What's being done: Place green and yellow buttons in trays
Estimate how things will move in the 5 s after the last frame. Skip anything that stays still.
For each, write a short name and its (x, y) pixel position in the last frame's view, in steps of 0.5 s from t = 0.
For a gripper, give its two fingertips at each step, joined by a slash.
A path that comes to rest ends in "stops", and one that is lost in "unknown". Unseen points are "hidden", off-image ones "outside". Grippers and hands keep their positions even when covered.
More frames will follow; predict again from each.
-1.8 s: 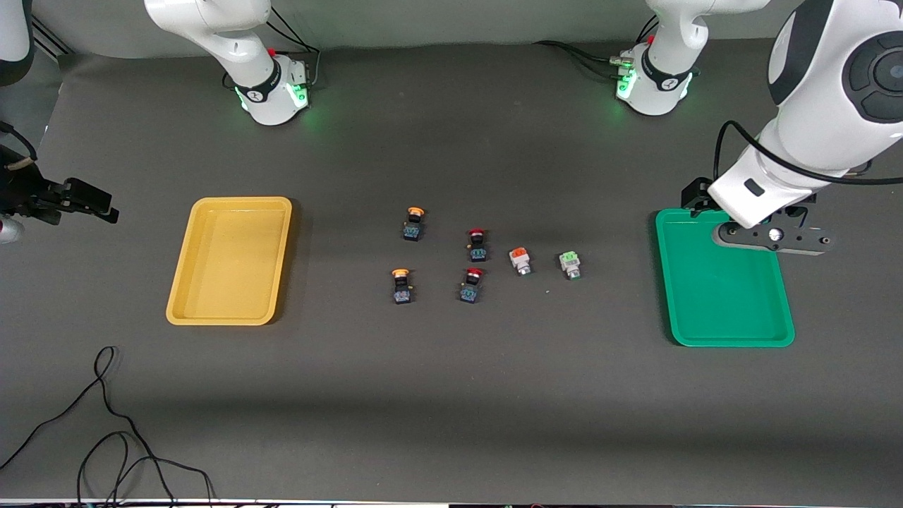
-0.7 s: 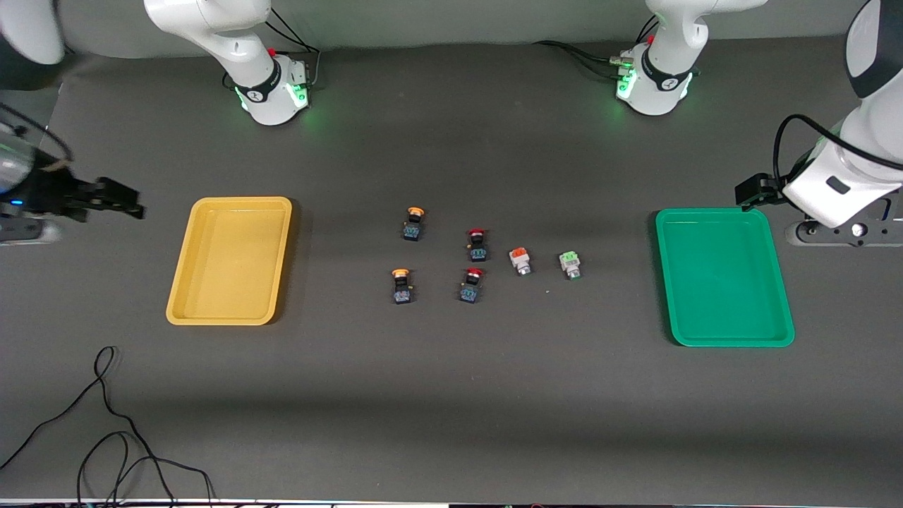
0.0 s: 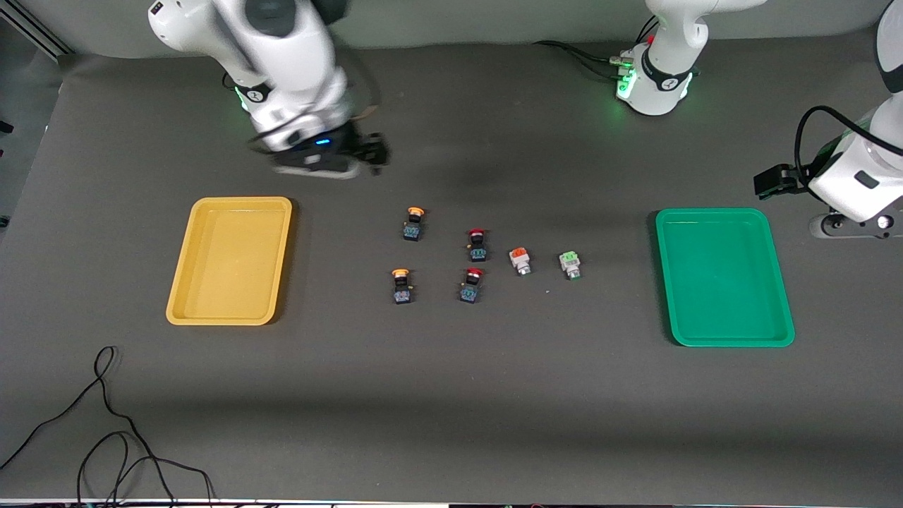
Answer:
yellow-capped black button: (413, 223) (413, 223) hidden hidden hidden hidden (217, 258) (191, 259) (201, 261) (211, 262) hidden
green and white button: (570, 264) (570, 264) (570, 264) (570, 264) (570, 264) hidden hidden hidden (820, 251) (799, 261) (770, 271)
robot's left gripper: (764, 194)/(828, 191) (740, 193)/(802, 193) (663, 191)/(719, 186) (608, 235)/(654, 229) (566, 252)/(602, 245) (551, 264)/(584, 256) (559, 265)/(574, 261) (610, 242)/(628, 237) (755, 230)/(779, 229) (807, 260)/(828, 262) (741, 267)/(758, 268)
robot's right gripper: (328, 168)/(373, 172) (374, 181)/(416, 187) (385, 213)/(421, 219) (390, 223)/(422, 228) (402, 227)/(418, 229) (391, 214)/(409, 217) (258, 249)/(278, 249) (164, 264)/(182, 260) (197, 263)/(212, 259) (183, 279)/(218, 268) (168, 291)/(212, 278)

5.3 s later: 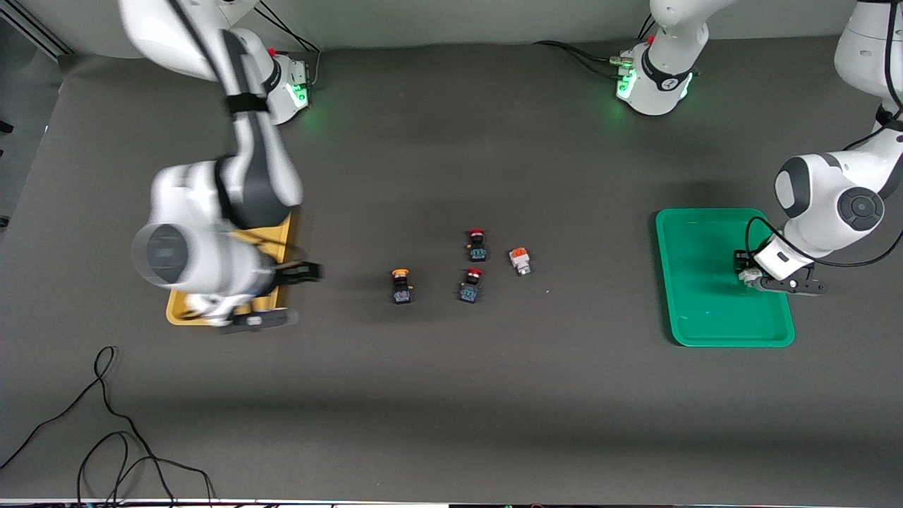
yellow-capped black button: (402, 286) hidden hidden hidden hidden (340, 243) (235, 243) (221, 245) (237, 247) (247, 255) (247, 255)
robot's left gripper: (739, 271)/(756, 272) (741, 262)/(782, 265) (768, 218)/(823, 223) (652, 231)/(702, 227) (538, 253)/(578, 241) (505, 267)/(541, 256) (509, 265)/(542, 255) (517, 264)/(532, 260) (535, 267)/(551, 262) (599, 253)/(619, 247) (699, 257)/(721, 255)
robot's right gripper: (270, 285)/(313, 278) (370, 288)/(409, 287) (380, 309)/(415, 309) (391, 301)/(417, 301) (392, 298)/(408, 299) (353, 272)/(372, 270) (228, 268)/(247, 257) (209, 271)/(224, 260) (237, 262)/(251, 255) (236, 273)/(262, 268) (214, 283)/(250, 276)

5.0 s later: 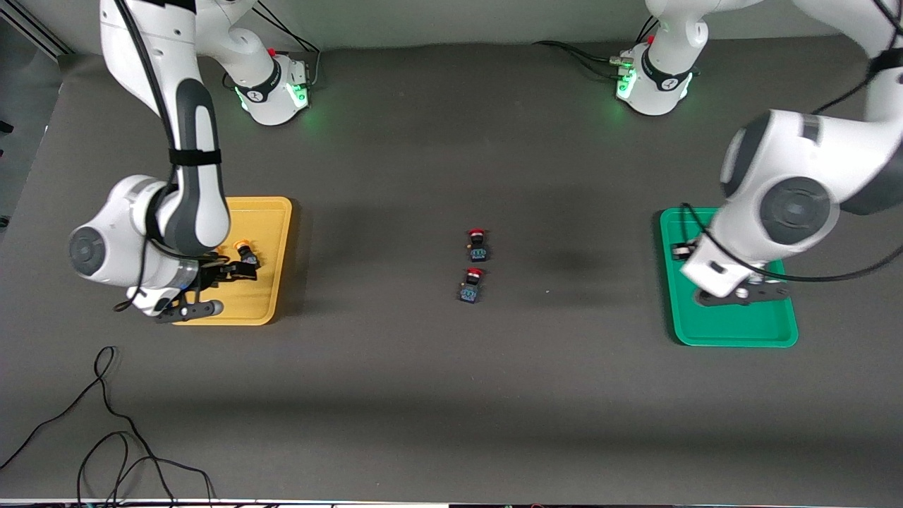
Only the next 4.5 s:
robot's left gripper: (693, 256)/(716, 254) (731, 272)/(752, 272) (718, 273)/(736, 274) (729, 275)/(746, 276) (727, 275)/(746, 276) (739, 271)/(782, 273) (778, 226)/(837, 225) (784, 213)/(849, 213) (770, 213)/(832, 216) (756, 212)/(818, 215)
robot's right gripper: (216, 283)/(252, 276) (173, 274)/(216, 264) (129, 259)/(180, 250) (112, 239)/(164, 234) (85, 222)/(134, 219) (75, 218)/(126, 215) (70, 218)/(122, 216) stops

